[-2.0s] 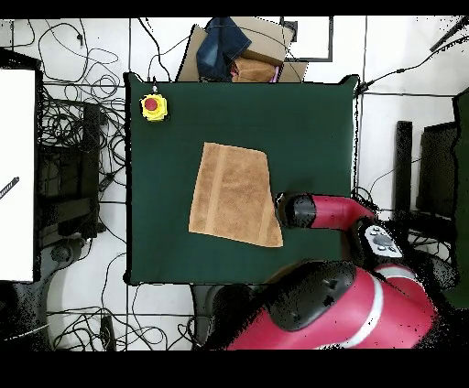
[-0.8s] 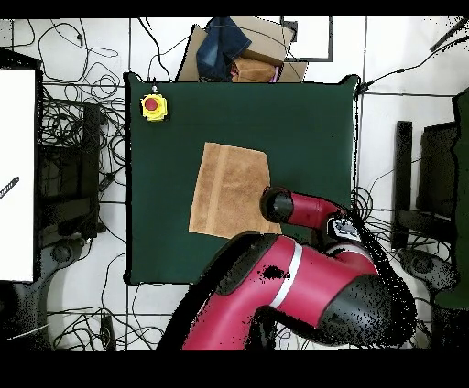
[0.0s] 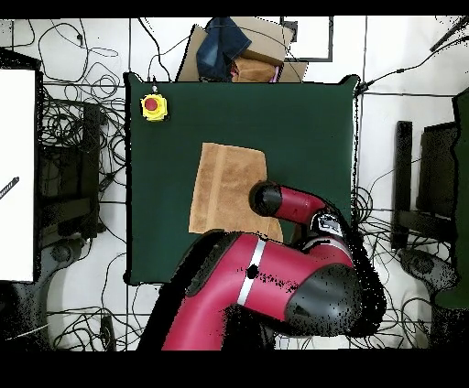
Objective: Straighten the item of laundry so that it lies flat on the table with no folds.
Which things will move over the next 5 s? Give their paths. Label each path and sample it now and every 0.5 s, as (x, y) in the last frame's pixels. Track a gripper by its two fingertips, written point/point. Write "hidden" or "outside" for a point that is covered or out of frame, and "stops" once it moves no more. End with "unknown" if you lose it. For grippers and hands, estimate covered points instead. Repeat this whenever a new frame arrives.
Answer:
tan towel: (233, 194) (231, 192) (230, 191) (229, 190) (229, 190) (228, 189) (225, 188) (220, 187) (220, 187) (217, 187) (209, 187)
robot gripper: (264, 194)/(262, 200) (260, 189)/(258, 195) (258, 185)/(256, 191) (256, 182)/(254, 188) (256, 181)/(254, 187) (255, 180)/(253, 186) (248, 177)/(246, 183) (240, 173)/(237, 178) (239, 172)/(236, 178) (233, 172)/(230, 178) (217, 172)/(214, 178)

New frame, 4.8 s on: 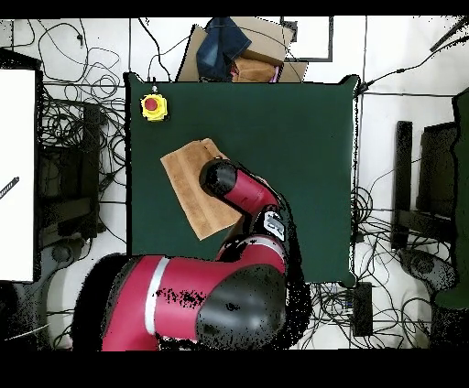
robot gripper: (224, 172)/(221, 178) (208, 171)/(205, 177) (212, 167)/(205, 181) (225, 166)/(218, 180) (241, 168)/(233, 181) (245, 167)/(238, 178) (243, 168)/(239, 174) (244, 169)/(241, 174) (254, 173)/(250, 179) (258, 175)/(252, 185) (259, 176)/(251, 189)

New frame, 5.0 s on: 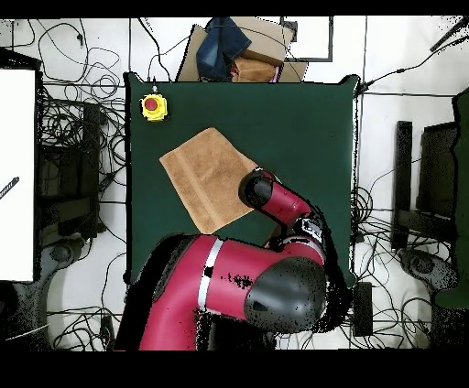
robot gripper: (259, 176)/(251, 189) (259, 177)/(251, 190) (258, 176)/(251, 190) (257, 176)/(250, 189) (253, 169)/(246, 182) (245, 166)/(238, 179) (239, 164)/(232, 177) (238, 163)/(231, 176) (238, 159)/(231, 172) (239, 150)/(232, 163) (239, 147)/(231, 160)

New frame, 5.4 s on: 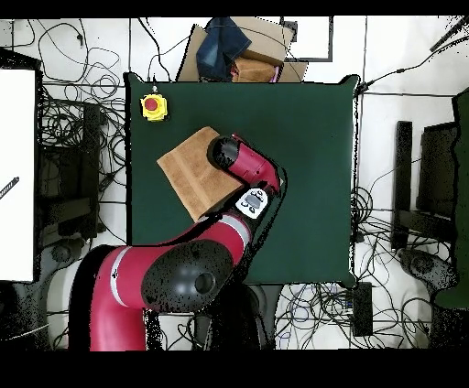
tan towel: (215, 179) (215, 179) (215, 179) (215, 179) (215, 179) (215, 179) (215, 179) (217, 179) (217, 178) (220, 176) (230, 165)
robot gripper: (236, 148)/(229, 161) (230, 149)/(223, 163) (223, 152)/(215, 165) (218, 157)/(211, 171) (221, 160)/(213, 173) (219, 163)/(213, 176) (221, 167)/(216, 175) (227, 170)/(224, 176) (228, 171)/(224, 177) (231, 169)/(227, 175) (243, 158)/(239, 164)

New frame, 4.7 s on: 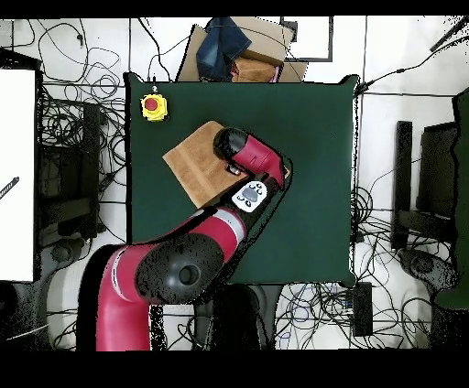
tan towel: (221, 174) (235, 159) (231, 159) stops
robot gripper: (233, 168)/(229, 174) (250, 152)/(246, 158) (237, 148)/(232, 158) (214, 150)/(207, 164) (230, 162)/(222, 177) (272, 193)/(263, 210) (297, 250)/(288, 268) (275, 277)/(266, 295) (277, 265)/(268, 282) (278, 248)/(270, 265) (269, 235)/(262, 251)

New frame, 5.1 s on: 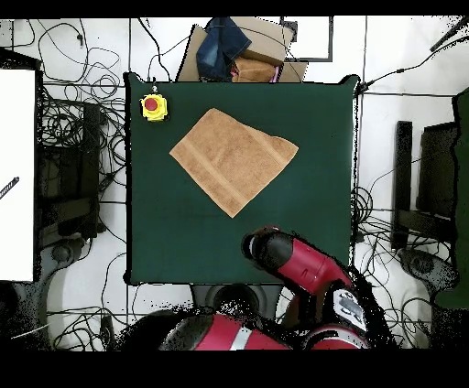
robot gripper: (267, 232)/(260, 248) (267, 222)/(260, 238) (258, 212)/(251, 228) (240, 203)/(234, 218) (240, 199)/(233, 214) (231, 195)/(225, 210) (217, 188)/(210, 203) (216, 183)/(209, 198) (216, 179)/(210, 194) (210, 179)/(203, 193) (203, 179)/(196, 193)

